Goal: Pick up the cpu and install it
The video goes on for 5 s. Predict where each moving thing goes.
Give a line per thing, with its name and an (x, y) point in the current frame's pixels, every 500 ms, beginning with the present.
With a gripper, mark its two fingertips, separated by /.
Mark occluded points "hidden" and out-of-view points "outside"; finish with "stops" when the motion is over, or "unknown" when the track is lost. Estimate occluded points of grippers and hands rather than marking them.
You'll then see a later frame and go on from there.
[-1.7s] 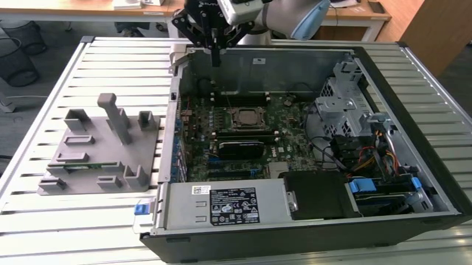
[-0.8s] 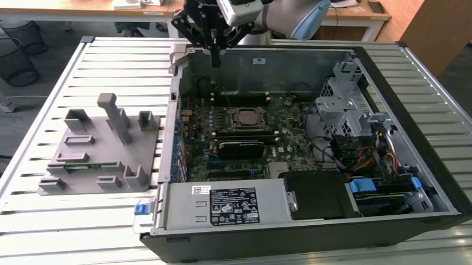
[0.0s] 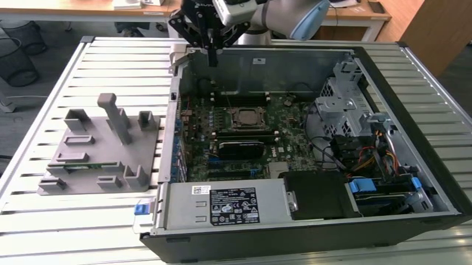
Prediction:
gripper: (214, 68)/(213, 68) (214, 71)/(213, 71) (214, 73)/(213, 73) (214, 73)/(213, 73) (214, 75)/(213, 75) (214, 78)/(213, 78) (214, 79)/(213, 79) (214, 80)/(213, 80) stops

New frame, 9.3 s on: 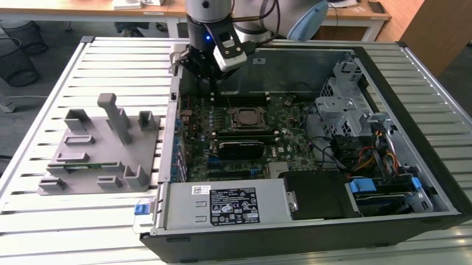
gripper: (214, 93)/(213, 93) (214, 93)/(214, 93) (215, 93)/(214, 93) (215, 93)/(214, 93) (215, 94)/(214, 94) (215, 95)/(215, 95) (215, 94)/(215, 94) (216, 93)/(216, 93) (220, 93)/(220, 93) (224, 93)/(224, 93) (232, 93)/(231, 93)

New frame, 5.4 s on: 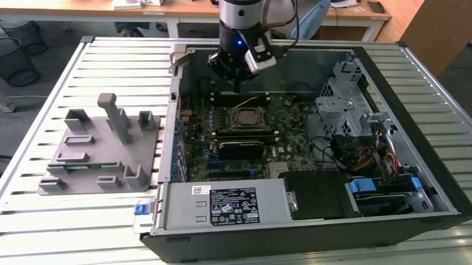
gripper: (236, 93)/(236, 93) (237, 91)/(236, 91) (236, 92)/(236, 92) (237, 93)/(237, 93) (240, 93)/(240, 93) (241, 94)/(241, 94) (241, 95)/(241, 95) (242, 96)/(242, 96) stops

